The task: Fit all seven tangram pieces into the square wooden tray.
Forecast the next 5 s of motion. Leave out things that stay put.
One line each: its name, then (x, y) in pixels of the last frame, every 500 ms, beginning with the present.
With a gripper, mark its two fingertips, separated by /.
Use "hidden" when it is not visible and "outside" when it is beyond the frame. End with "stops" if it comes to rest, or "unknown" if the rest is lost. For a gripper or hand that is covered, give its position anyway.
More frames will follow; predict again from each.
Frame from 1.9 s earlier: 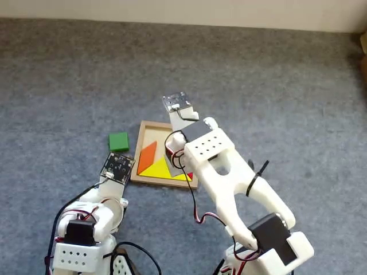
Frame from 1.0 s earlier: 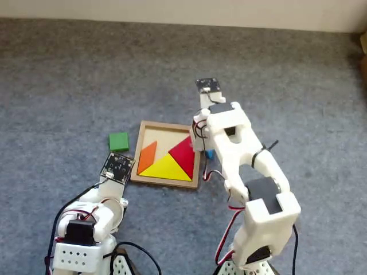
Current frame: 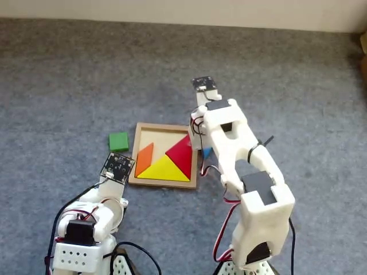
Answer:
small blue triangle: (206, 152) hidden hidden (157, 154) hidden hidden hidden (157, 154) stops
right gripper: (195, 150)/(214, 146) (172, 154)/(188, 149) (149, 158)/(161, 151) (153, 157)/(166, 151) (152, 162)/(165, 157) (170, 163)/(182, 157) (192, 162)/(205, 156) (212, 163)/(225, 158) (230, 166)/(240, 165) (244, 173)/(252, 174) (245, 190)/(252, 190)

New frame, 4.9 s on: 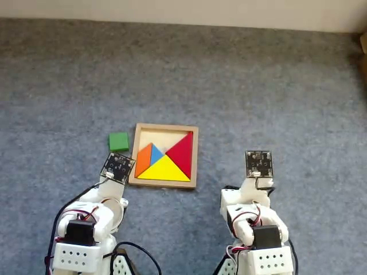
left gripper: (112, 179)/(116, 181) (112, 179)/(116, 181) (112, 179)/(116, 181) (112, 179)/(116, 181) (86, 161)/(93, 162) (87, 158)/(109, 162) (97, 151)/(128, 156) (99, 139)/(128, 143) (105, 138)/(130, 143) (109, 137)/(131, 142) (105, 134)/(126, 140)

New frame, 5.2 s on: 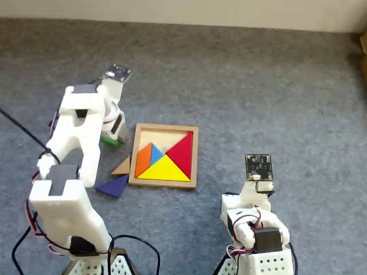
green square: (113, 136) (133, 131) (144, 135) (155, 138) (162, 140) (165, 141) stops
left gripper: (103, 133)/(124, 140) (124, 128)/(143, 136) (127, 127)/(149, 137) (131, 126)/(155, 137) (134, 127)/(160, 138) (137, 129)/(163, 140) (138, 133)/(164, 146) (131, 142)/(155, 161) (113, 145)/(138, 161) (107, 159)/(130, 174) (108, 155)/(129, 167)

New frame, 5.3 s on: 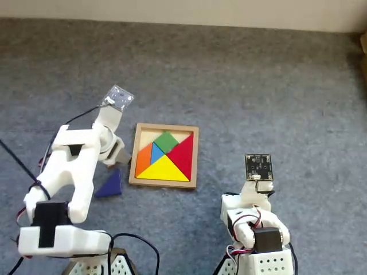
small tan triangle: (119, 159) (117, 158) (115, 158) (114, 159) (114, 158) (114, 157) (114, 156) (122, 147) hidden hidden hidden
left gripper: (109, 152)/(129, 162) (108, 153)/(127, 163) (107, 153)/(124, 164) (105, 154)/(123, 165) (106, 153)/(124, 163) (108, 152)/(124, 161) (110, 152)/(123, 160) (117, 143)/(129, 151) (139, 129)/(148, 137) (162, 124)/(168, 136) (173, 127)/(177, 140)

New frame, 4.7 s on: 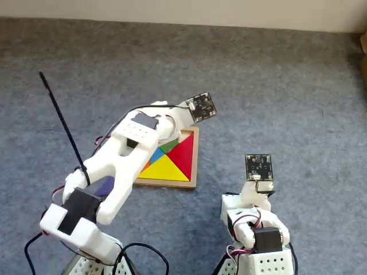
purple triangle: (112, 186) (112, 186) (112, 186) (112, 186) (111, 186) (111, 186) (110, 187) (107, 186) (103, 184) (101, 181) (110, 169)
left gripper: (170, 125)/(175, 138) (175, 128)/(178, 141) (177, 128)/(181, 147) (165, 121)/(174, 141) (146, 130)/(160, 148) (127, 153)/(144, 173) (108, 176)/(129, 197) (102, 179)/(126, 201) (99, 177)/(126, 199) (98, 176)/(111, 187) (106, 164)/(116, 173)

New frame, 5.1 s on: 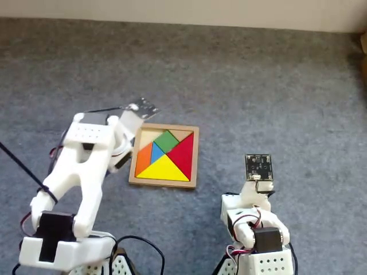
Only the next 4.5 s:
purple triangle: (112, 166) hidden hidden (162, 144) hidden hidden (149, 137) stops
left gripper: (108, 160)/(118, 170) (140, 143)/(149, 153) (156, 135)/(165, 146) (157, 137)/(167, 149) (156, 135)/(169, 149) (154, 133)/(168, 148) (144, 129)/(155, 141) (143, 129)/(154, 140) (143, 122)/(153, 132) (136, 129)/(147, 138)

